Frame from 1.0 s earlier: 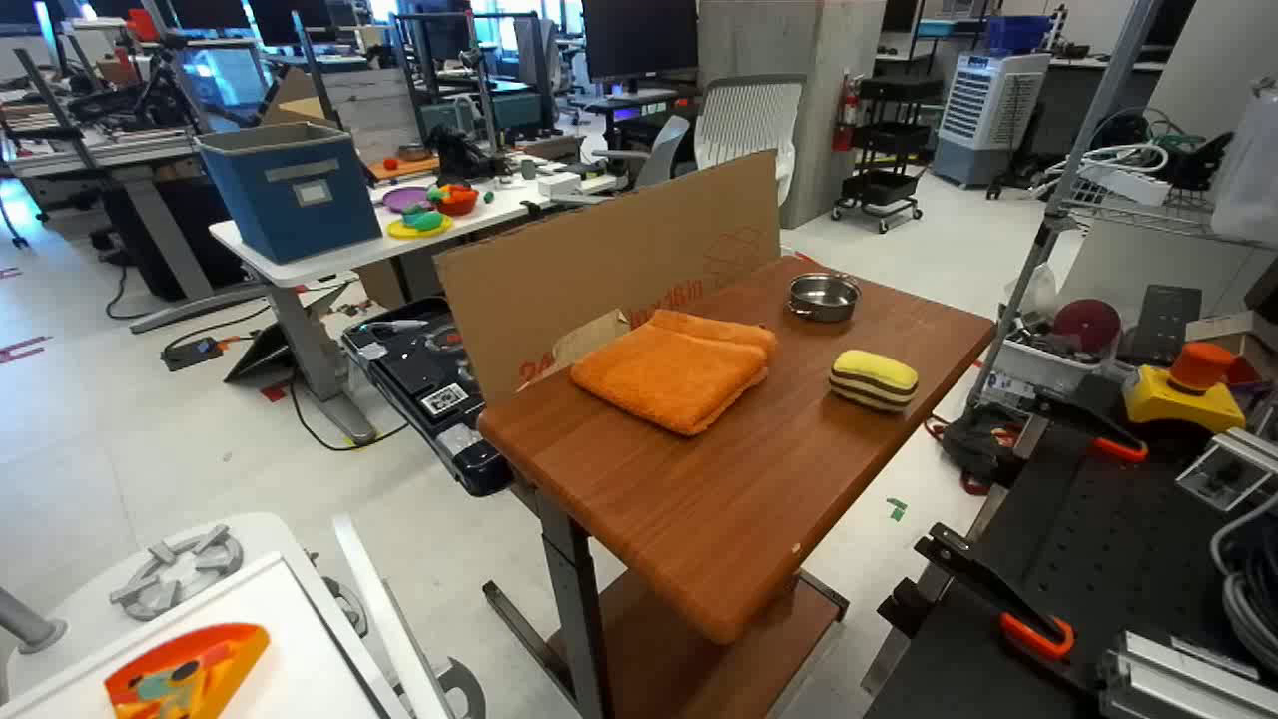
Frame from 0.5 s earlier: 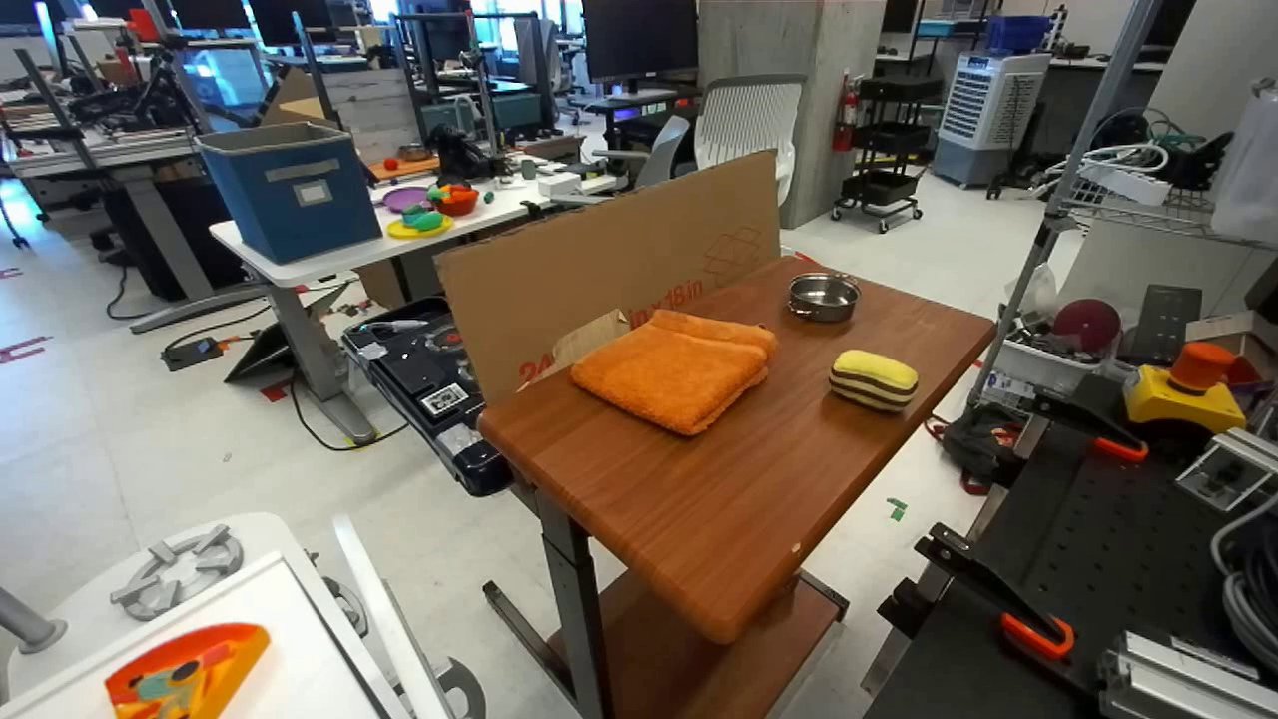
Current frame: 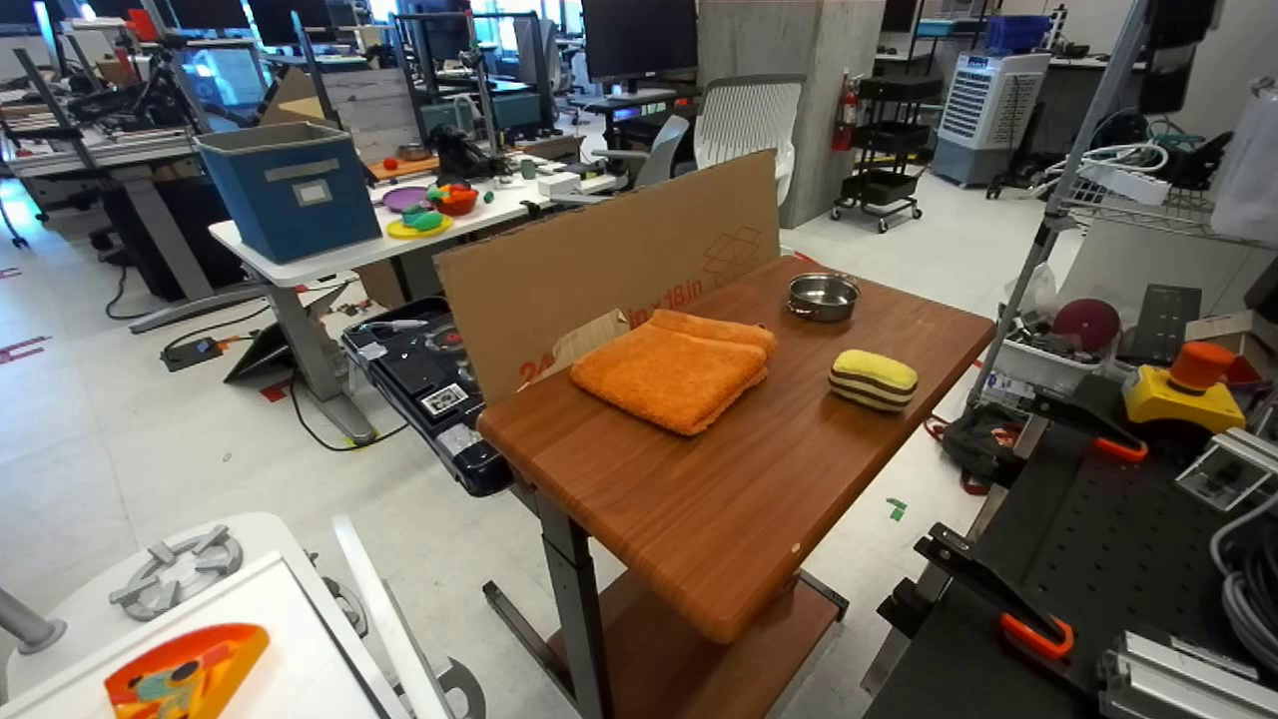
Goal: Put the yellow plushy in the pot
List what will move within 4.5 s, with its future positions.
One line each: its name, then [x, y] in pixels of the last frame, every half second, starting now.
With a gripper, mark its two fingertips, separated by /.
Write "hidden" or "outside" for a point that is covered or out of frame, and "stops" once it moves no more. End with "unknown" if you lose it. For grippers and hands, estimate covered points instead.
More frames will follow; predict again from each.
yellow striped plushy: [873, 379] [873, 379] [873, 379] [876, 378] [880, 356] [885, 262] [867, 238] [838, 263] [826, 277] [822, 284]
gripper: [1169, 92]/[1173, 102] [1023, 231]/[996, 260] [951, 310]/[908, 346] [922, 356]/[882, 393] [905, 375]/[891, 391] [909, 270]/[901, 278] [887, 237]/[878, 243] [864, 281]/[855, 288] [861, 266]/[842, 286] [898, 217]/[860, 256]

